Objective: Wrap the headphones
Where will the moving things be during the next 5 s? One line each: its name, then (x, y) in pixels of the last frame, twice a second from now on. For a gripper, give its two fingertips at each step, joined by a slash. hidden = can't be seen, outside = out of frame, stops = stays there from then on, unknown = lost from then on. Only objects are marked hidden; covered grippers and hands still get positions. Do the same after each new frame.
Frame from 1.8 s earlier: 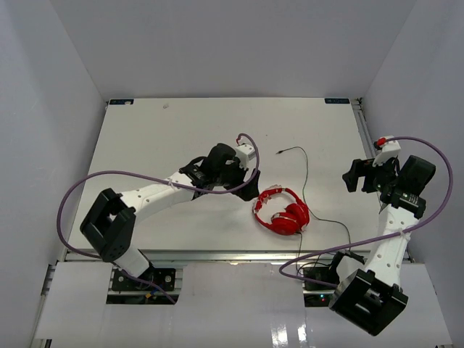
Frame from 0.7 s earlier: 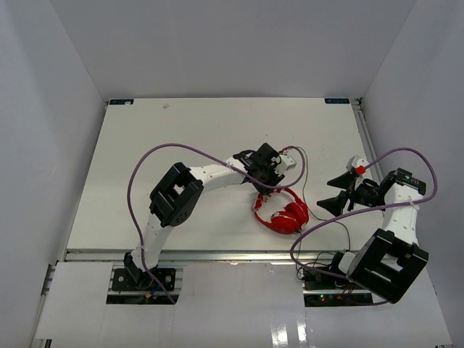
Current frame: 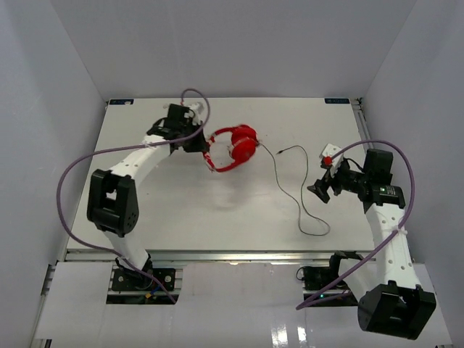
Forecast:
red headphones: (232, 148) (233, 140) (234, 119) (223, 87) (237, 102) (259, 140) (270, 166) (272, 155) (278, 129) (279, 97) (251, 69)
thin black headphone cable: (296, 190) (274, 176) (265, 156) (259, 138) (279, 145) (287, 154) (288, 158) (293, 154) (292, 141) (286, 124) (266, 116)
robot's left gripper: (210, 150)/(210, 150) (211, 143)/(211, 143) (218, 129)/(218, 129) (212, 103)/(212, 103) (212, 93)/(212, 93) (239, 145)/(239, 145) (253, 156)/(253, 156) (256, 148)/(256, 148) (254, 117)/(254, 117) (255, 92)/(255, 92) (236, 61)/(236, 61)
robot's right gripper: (307, 186)/(320, 166) (260, 155)/(267, 135) (244, 151)/(248, 135) (236, 171)/(236, 170) (264, 140)/(265, 139) (285, 131)/(285, 131) (291, 133)/(291, 133) (288, 137)/(288, 137) (276, 139)/(277, 138) (260, 151)/(259, 144) (244, 171)/(243, 170)

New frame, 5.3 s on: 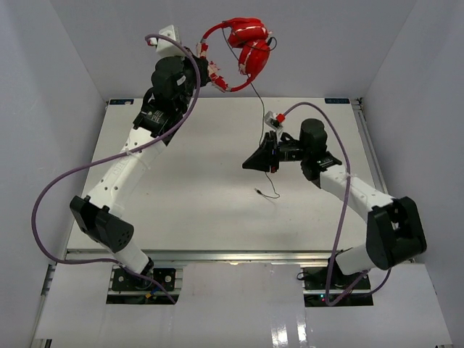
red headphones: (236, 54) (241, 115) (258, 162) (266, 173) (271, 170) (275, 161) (282, 108) (279, 78) (232, 49) (244, 108) (252, 142)
thin black headphone cable: (256, 111) (256, 141) (273, 165) (285, 168) (291, 163) (294, 157) (280, 127) (277, 102) (243, 72) (251, 116) (264, 145)
robot's left gripper: (205, 61)/(205, 61) (219, 116)/(219, 116) (238, 158)/(238, 158) (254, 160)/(254, 160) (262, 161)/(262, 161) (262, 147)/(262, 147) (261, 96)/(261, 96) (254, 76)/(254, 76) (206, 63)/(206, 63) (215, 108)/(215, 108) (231, 137)/(231, 137)
robot's right gripper: (241, 165)/(241, 164) (258, 154)/(258, 154) (284, 143)/(284, 143) (288, 136)/(289, 136) (295, 136)/(295, 136) (293, 145)/(294, 143) (262, 153)/(261, 148) (246, 161)/(245, 159) (252, 159)/(252, 159) (274, 139)/(274, 139) (273, 129)/(273, 129)

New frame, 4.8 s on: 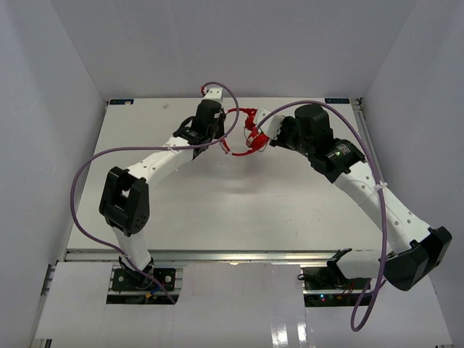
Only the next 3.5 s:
red headphones: (245, 131) (263, 157) (268, 170) (254, 157) (254, 168) (248, 170) (246, 164) (246, 164)
thin black headphone cable: (257, 135) (273, 159) (276, 166) (268, 157) (269, 169) (263, 166) (263, 160) (263, 160)
robot's left gripper: (221, 127)/(221, 127) (242, 148)/(242, 148) (252, 157)/(252, 157) (237, 146)/(237, 146) (235, 160)/(235, 160) (227, 166)/(227, 166) (216, 157)/(230, 157) (207, 154)/(226, 158)
robot's right gripper: (281, 128)/(281, 127) (264, 132)/(264, 132) (277, 132)/(277, 132) (270, 153)/(272, 149) (277, 166)/(285, 154) (290, 169)/(300, 157) (289, 175)/(299, 162) (300, 166)/(318, 154)

